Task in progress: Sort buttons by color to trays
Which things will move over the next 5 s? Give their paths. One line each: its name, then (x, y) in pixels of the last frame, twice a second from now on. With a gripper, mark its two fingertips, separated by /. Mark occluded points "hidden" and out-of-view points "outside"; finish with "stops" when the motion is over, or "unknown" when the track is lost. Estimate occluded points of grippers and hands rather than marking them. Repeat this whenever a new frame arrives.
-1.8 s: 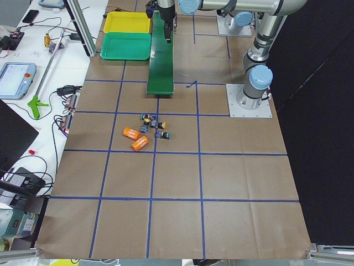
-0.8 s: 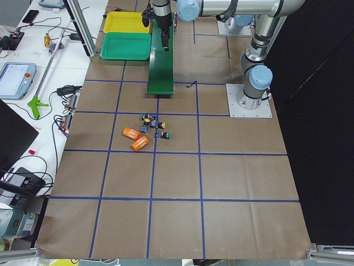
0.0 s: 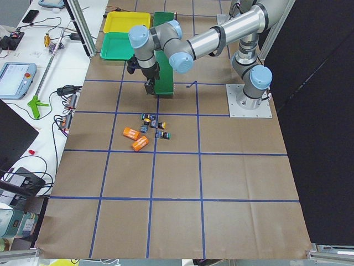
orange cylinder: (131, 133) (131, 133) (131, 133) (132, 133) (133, 134) (136, 114) (139, 93) (144, 77) (151, 73) (159, 69) (164, 66)
robot's left gripper: (154, 93)/(158, 80) (145, 118)/(150, 104) (130, 135)/(137, 121) (125, 137)/(133, 125) (127, 136)/(134, 127) (127, 134)/(132, 127) (126, 105)/(132, 100) (143, 76)/(150, 74) (151, 74)/(158, 73) (154, 71)/(163, 70) (149, 70)/(163, 67)
robot's right gripper: outside outside outside outside outside outside outside outside outside outside (180, 4)/(167, 4)

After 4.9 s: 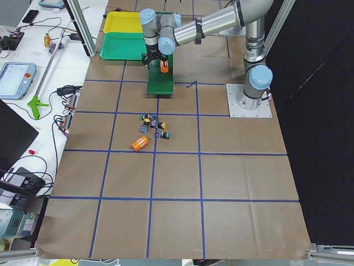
orange cylinder: (164, 66) hidden hidden hidden (164, 45) (163, 39) (163, 34) (164, 30) (164, 25) (164, 21) (164, 17)
orange cylinder: (140, 144) (140, 144) (140, 144) (140, 144) (140, 144) (140, 144) (140, 144) (139, 145) (143, 125) (146, 104) (150, 91)
robot's left gripper: (151, 70)/(164, 67) (144, 82)/(158, 76) (142, 104)/(154, 95) (137, 116)/(152, 111) (131, 122)/(147, 123) (132, 130)/(147, 135) (132, 138)/(146, 143) (136, 142)/(147, 146) (137, 140)/(145, 141) (141, 111)/(150, 110) (149, 84)/(157, 82)

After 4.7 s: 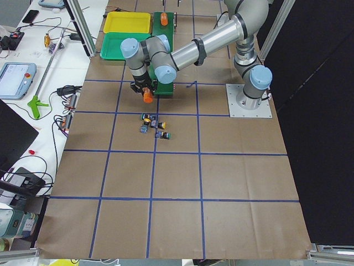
orange cylinder: (164, 19) (164, 15) (165, 12) (165, 9) stops
orange cylinder: (148, 95) (152, 87) (157, 80) (161, 72) (161, 66) (161, 60) (162, 55) (162, 49) (162, 44) (163, 41) hidden
green push button: (163, 135) (163, 135) (163, 135) (163, 135) (163, 135) (163, 135) (163, 136) (162, 136) (159, 132) (154, 113) (155, 88)
robot's left gripper: (144, 98)/(152, 97) (152, 77)/(159, 76) (157, 79)/(165, 77) (152, 84)/(166, 80) (153, 105)/(165, 97) (155, 128)/(166, 117) (158, 141)/(166, 129) (160, 142)/(167, 132) (159, 137)/(162, 133) (151, 111)/(155, 107) (152, 83)/(158, 82)

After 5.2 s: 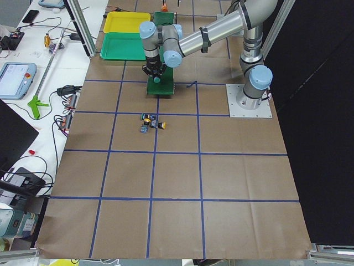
green push button: (156, 77) (157, 72) (159, 67) (160, 62) (161, 57) (161, 52) (161, 46) (160, 40) (158, 34) (155, 30) (146, 34)
robot's left gripper: (155, 78)/(161, 78) (154, 75)/(165, 73) (158, 68)/(169, 60) (165, 54)/(170, 43) (168, 47)/(171, 36) stops
robot's right gripper: (178, 8)/(165, 6) (178, 8)/(165, 6) (178, 8)/(165, 7) (177, 8)/(164, 7) (172, 13)/(158, 11) (166, 25)/(152, 23) (166, 37)/(153, 37) (169, 40)/(156, 41) (165, 38)/(158, 38) (159, 27)/(154, 27) (144, 25)/(140, 24)

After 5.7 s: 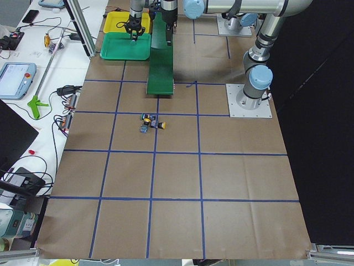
yellow push button: (158, 125) (158, 125) (158, 125) (158, 125) (158, 125) (158, 125) (157, 120) (156, 111) (158, 82) (160, 76) (162, 72)
robot's left gripper: (170, 46)/(171, 35) (168, 48)/(170, 37) (159, 73)/(163, 60) (151, 102)/(156, 89) (153, 127)/(158, 113) (159, 130)/(163, 118) (158, 127)/(159, 123) (155, 111)/(158, 108) (155, 85)/(160, 83) (157, 78)/(163, 77) (151, 86)/(164, 81)
robot's right gripper: (138, 40)/(131, 39) (146, 28)/(133, 25) (164, 13)/(151, 13) (168, 11)/(155, 10) stops

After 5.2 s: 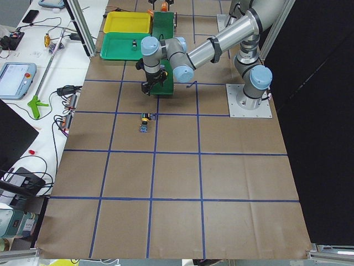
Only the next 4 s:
yellow push button: (163, 70) (163, 64) (163, 59) (164, 54) hidden hidden hidden (151, 12) (142, 13)
green push button: (148, 117) (148, 117) (148, 117) (148, 117) (151, 102) (155, 86) (157, 74) (158, 71) hidden
robot's left gripper: (149, 95)/(161, 87) (149, 110)/(154, 98) (151, 122)/(155, 111) (151, 122)/(153, 115) (146, 112)/(148, 108) (152, 87)/(155, 85) (156, 79)/(161, 78) (153, 76)/(164, 75) (144, 88)/(159, 86)
robot's right gripper: (168, 12)/(155, 11) (167, 18)/(154, 17) (168, 26)/(154, 26) (168, 41)/(154, 41) (169, 47)/(157, 48) (169, 44)/(158, 45) (165, 37)/(159, 38) (159, 23)/(154, 23) (145, 15)/(139, 14)

